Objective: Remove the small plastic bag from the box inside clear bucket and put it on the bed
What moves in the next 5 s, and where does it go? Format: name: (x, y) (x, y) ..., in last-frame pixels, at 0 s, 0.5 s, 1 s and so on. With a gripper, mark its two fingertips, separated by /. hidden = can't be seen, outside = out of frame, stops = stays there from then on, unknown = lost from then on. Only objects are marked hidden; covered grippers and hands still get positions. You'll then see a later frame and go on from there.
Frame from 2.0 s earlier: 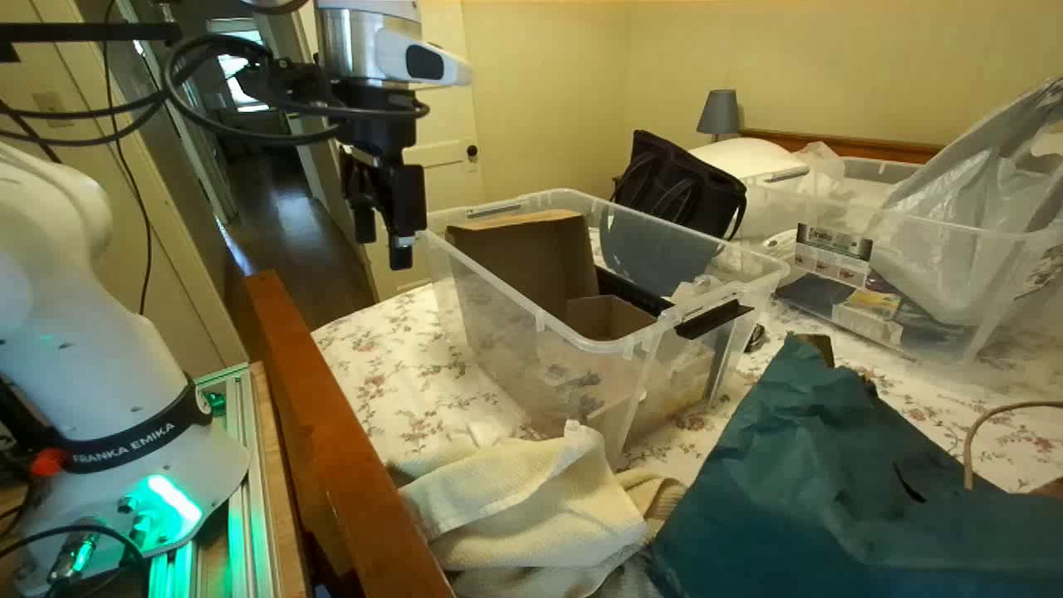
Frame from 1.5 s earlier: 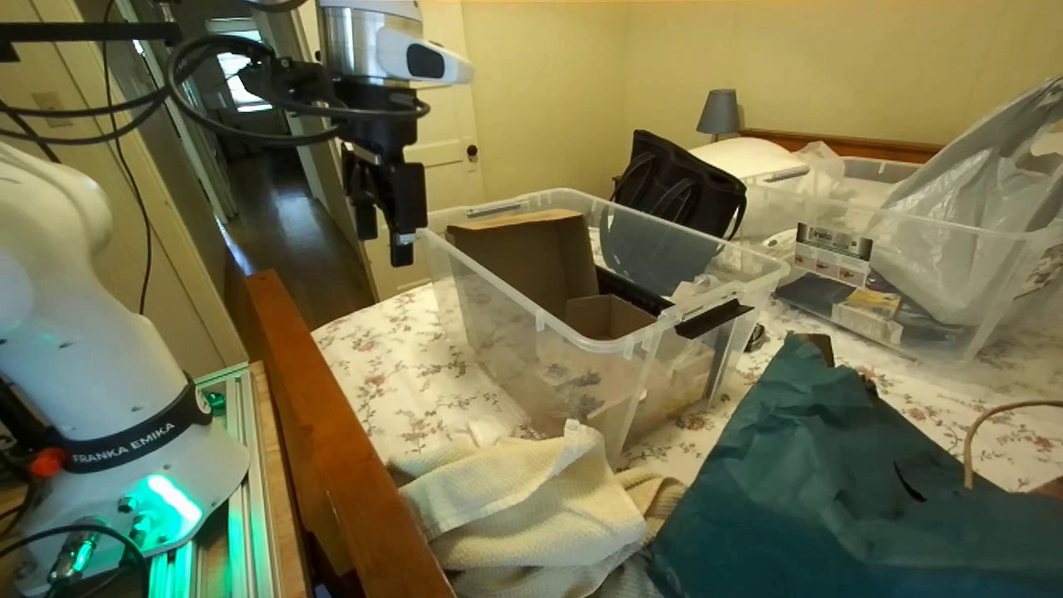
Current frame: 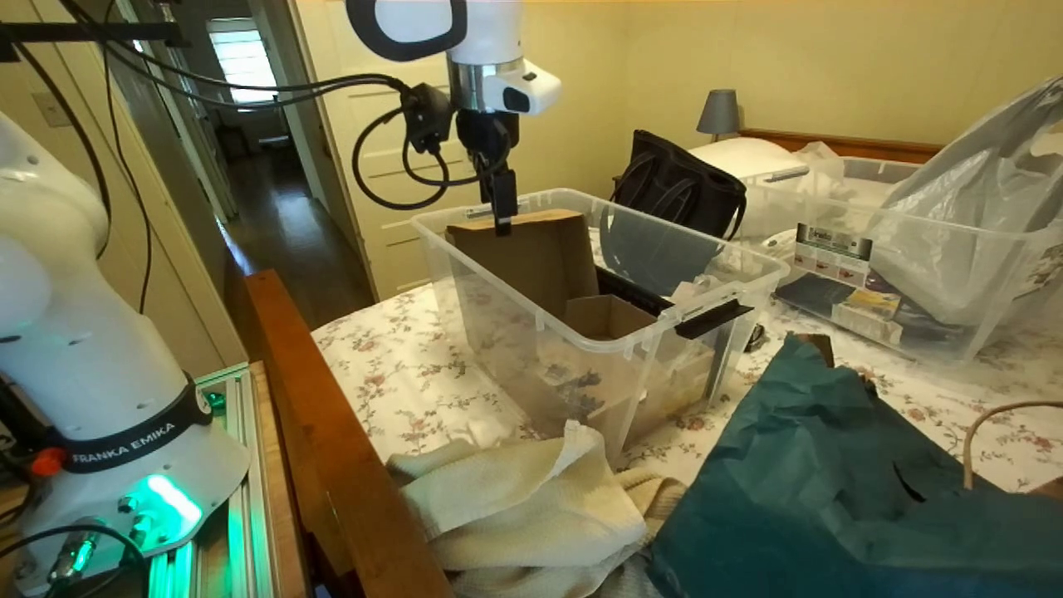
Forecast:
gripper: (504, 235)/(490, 205) (517, 231)/(505, 201) (556, 234)/(543, 210) (577, 255)/(562, 236) (592, 285)/(577, 266) (600, 297)/(585, 279) (614, 315)/(600, 298) (640, 330)/(624, 319) (652, 345)/(637, 336) (655, 362)/(645, 353) (661, 375)/(654, 369)

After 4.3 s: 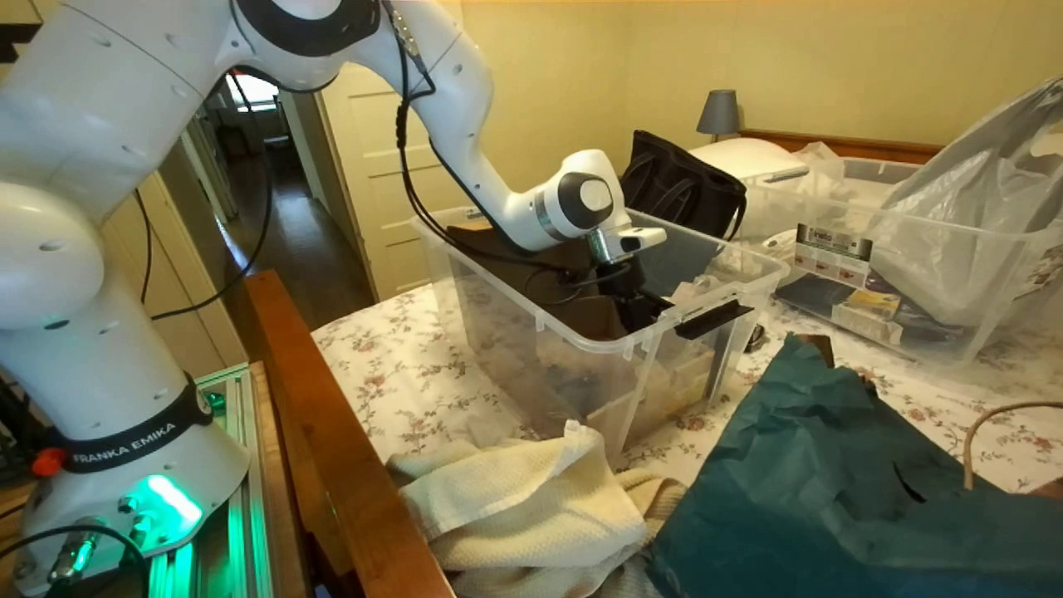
small clear plastic bag: hidden hidden hidden hidden hidden hidden (674, 321) (675, 296) (677, 275) (678, 241) (676, 192)
gripper: (652, 355)/(639, 347) (659, 372)/(651, 364) (663, 377)/(659, 373) (664, 374)/(664, 374) (661, 361)/(661, 361) (656, 353)/(656, 353) (661, 326)/(660, 325) (669, 292)/(669, 292) (670, 283)/(669, 283) (675, 236)/(675, 236) (670, 189)/(670, 189)

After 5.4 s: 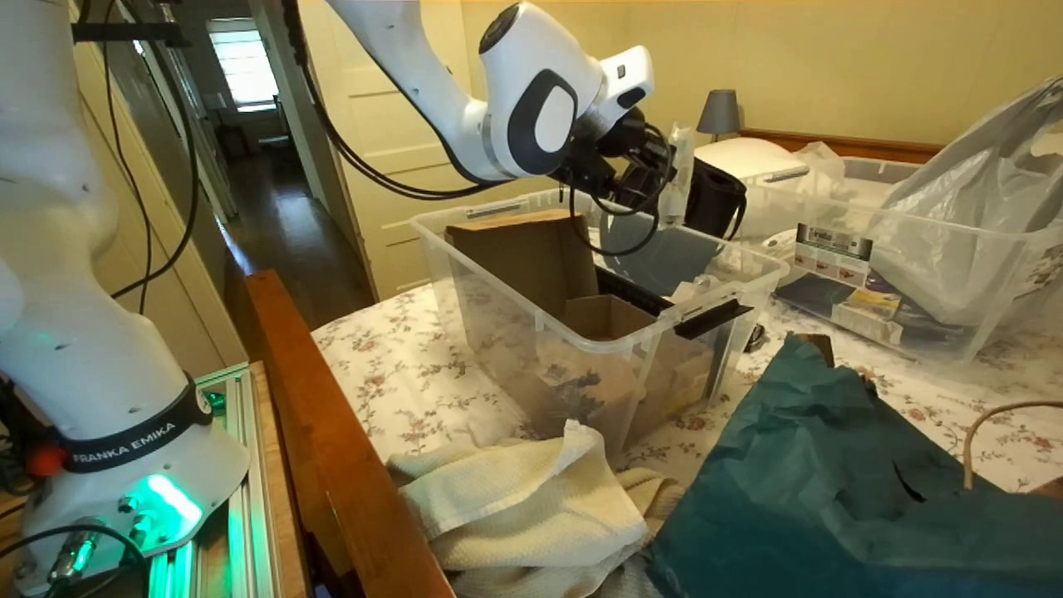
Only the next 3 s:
small clear plastic bag: (676, 176) (689, 172) (699, 169) hidden hidden hidden hidden
gripper: (669, 176)/(669, 176) (682, 165)/(682, 165) (691, 177)/(691, 177) (699, 184)/(681, 182) (714, 174)/(675, 169) (713, 153)/(670, 150) (668, 179)/(626, 175)

